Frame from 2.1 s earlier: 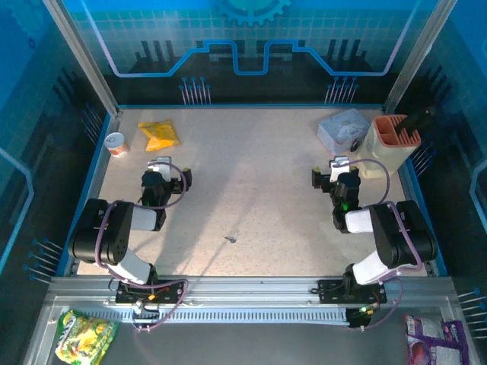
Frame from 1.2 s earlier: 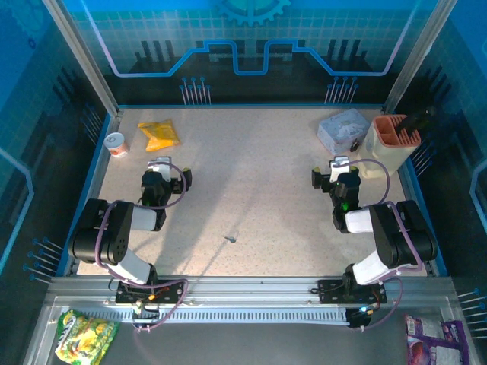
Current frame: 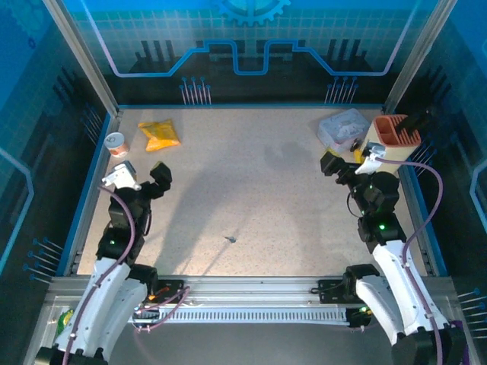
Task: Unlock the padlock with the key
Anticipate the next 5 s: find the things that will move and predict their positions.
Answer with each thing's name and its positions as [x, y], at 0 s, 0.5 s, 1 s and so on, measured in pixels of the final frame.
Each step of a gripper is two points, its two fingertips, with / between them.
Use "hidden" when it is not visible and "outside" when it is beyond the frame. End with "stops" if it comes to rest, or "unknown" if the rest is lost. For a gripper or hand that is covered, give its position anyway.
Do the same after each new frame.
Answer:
small metal key: [231, 240] [231, 240] [231, 240] hidden hidden hidden hidden hidden hidden hidden [256, 198]
robot's left gripper: [135, 174]/[160, 163] [170, 204]/[192, 197] [175, 206]/[197, 204] [173, 208]/[195, 206] [173, 209]/[195, 207] [173, 209]/[195, 207] [173, 209]/[195, 207] [173, 209]/[195, 207] [190, 208]/[207, 209] [237, 209]/[245, 222] [252, 201]/[255, 210]
robot's right gripper: [328, 149]/[354, 151] [279, 201]/[303, 197] [237, 239]/[256, 232] [223, 241]/[235, 238] [224, 240]/[234, 238] [224, 239]/[233, 237] [233, 238]/[236, 237] [237, 235]/[237, 235] [240, 215]/[240, 215] [262, 190]/[262, 190] [258, 195]/[258, 195]

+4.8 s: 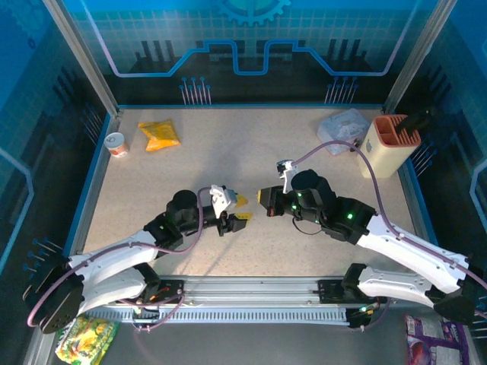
small metal key: [257, 197] [253, 201] [251, 199] hidden hidden [267, 205] [267, 206] [267, 205] [270, 203] [262, 197] [256, 194]
robot's left gripper: [247, 202]/[252, 214] [255, 204]/[256, 209] [254, 206]/[255, 206] [251, 190]/[251, 190] [259, 203]/[259, 203] [263, 202]/[263, 203] [263, 205]/[263, 206] [264, 204]/[264, 204] [248, 189]/[254, 205] [228, 181]/[240, 189] [246, 190]/[251, 192]
robot's right gripper: [260, 193]/[260, 193] [257, 197]/[257, 197] [257, 197]/[258, 197] [273, 198]/[284, 199] [294, 204]/[300, 209] [277, 203]/[281, 208] [270, 204]/[272, 207] [268, 205]/[269, 206] [272, 204]/[272, 204] [265, 197]/[265, 197] [260, 196]/[260, 196]

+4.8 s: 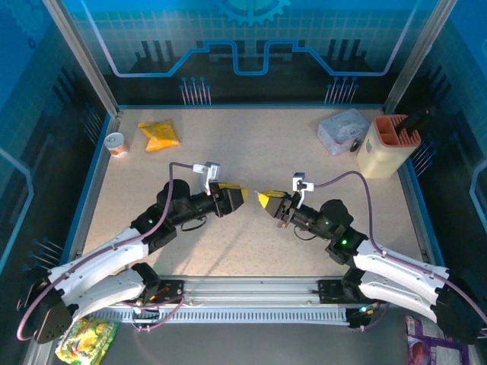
small metal key: [257, 193] [255, 194] [252, 195] [251, 196] [252, 198] [253, 198] [253, 198] [267, 189] [300, 181] [353, 187] [361, 195]
robot's left gripper: [240, 187]/[247, 190] [248, 189]/[252, 191] [243, 191]/[247, 194] [249, 194]/[251, 195] [249, 194]/[249, 194] [252, 194]/[252, 194] [252, 195]/[252, 195] [253, 194]/[253, 194] [251, 167]/[263, 171] [293, 159]/[307, 161] [313, 157]/[329, 158]
robot's right gripper: [262, 195]/[262, 195] [260, 196]/[260, 196] [258, 198]/[258, 198] [254, 198]/[254, 198] [253, 201]/[258, 195] [258, 200]/[261, 196] [256, 202]/[257, 200] [258, 201]/[258, 201] [304, 179]/[304, 179] [362, 189]/[362, 189] [366, 200]/[366, 200]

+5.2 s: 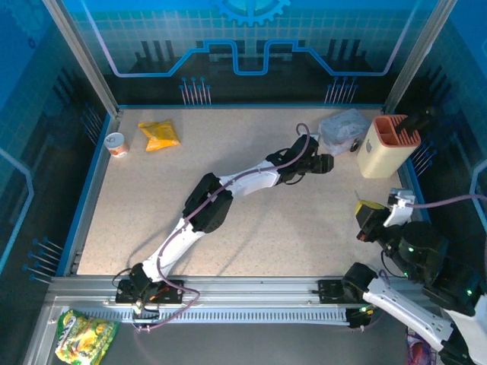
small metal key: [358, 197] [306, 196] [289, 195] [270, 193] [246, 190] [237, 195] [230, 201] [224, 206] [220, 208] [217, 209] [217, 210]
light blue tin box: [344, 132] [344, 132] [344, 132] [344, 132] [344, 132] [344, 132] [344, 132] [344, 132] [317, 147] [286, 166] [259, 182]
small dark padlock: [355, 145] [355, 145] [355, 145] [355, 145] [355, 145] hidden hidden hidden hidden hidden [272, 198]
robot's left gripper: [313, 160]/[329, 161] [280, 171]/[291, 171] [274, 186]/[282, 187] [281, 189]/[283, 189] [251, 181]/[251, 181] [222, 194]/[223, 194] [219, 198]/[219, 198] [220, 199]/[220, 199] [220, 199]/[220, 199] [214, 197]/[214, 197] [212, 202]/[212, 202]
robot's right gripper: [359, 201]/[359, 201] [312, 200]/[312, 200] [287, 196]/[287, 196] [282, 194]/[282, 194] [295, 172]/[314, 172] [312, 131]/[339, 136] [319, 111]/[343, 117] [322, 118]/[346, 123] [315, 128]/[339, 132] [260, 158]/[285, 158] [238, 191]/[261, 185]

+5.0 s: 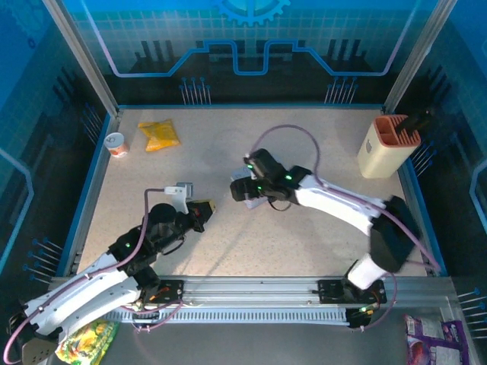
small metal key: [215, 210] [240, 215] [249, 213] [247, 211] [246, 208] [256, 199] [285, 190] [301, 197] [303, 202] [301, 204] [300, 206]
light blue tin box: [259, 182] [260, 180] [260, 180] [260, 180] [260, 180] [260, 180] [260, 180] [261, 180] [261, 174] [262, 169] [262, 168]
robot's left gripper: [212, 202]/[212, 202] [238, 209]/[238, 209] [249, 206]/[249, 206] [248, 204]/[248, 204] [247, 204]/[247, 204] [245, 201]/[245, 201] [230, 202]/[241, 202] [264, 220]/[278, 221] [259, 205]/[273, 205] [258, 190]/[273, 192] [263, 189]/[277, 189]
robot's right gripper: [236, 190]/[260, 184] [251, 222]/[262, 216] [251, 215]/[254, 211] [249, 214]/[250, 212] [248, 211]/[248, 211] [248, 206]/[248, 206] [289, 193]/[289, 193] [306, 202]/[306, 202] [308, 207]/[308, 207] [306, 208]/[306, 208] [304, 209]/[304, 209]

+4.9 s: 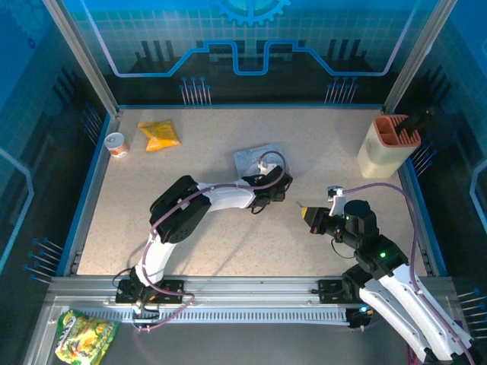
small metal key: [300, 205] [301, 207] [292, 217] [286, 219] [285, 212] [281, 206] stops
robot's left gripper: [264, 189]/[278, 189] [262, 188]/[270, 187] [263, 191]/[266, 191] [266, 194]/[269, 194] [270, 197]/[272, 196] [274, 198]/[276, 196] stops
robot's right gripper: [304, 209]/[304, 209] [304, 210]/[304, 210] [296, 220]/[296, 220] [289, 222]/[289, 222] [288, 215]/[288, 215] [284, 209]/[284, 209] [284, 205]/[284, 206] stops

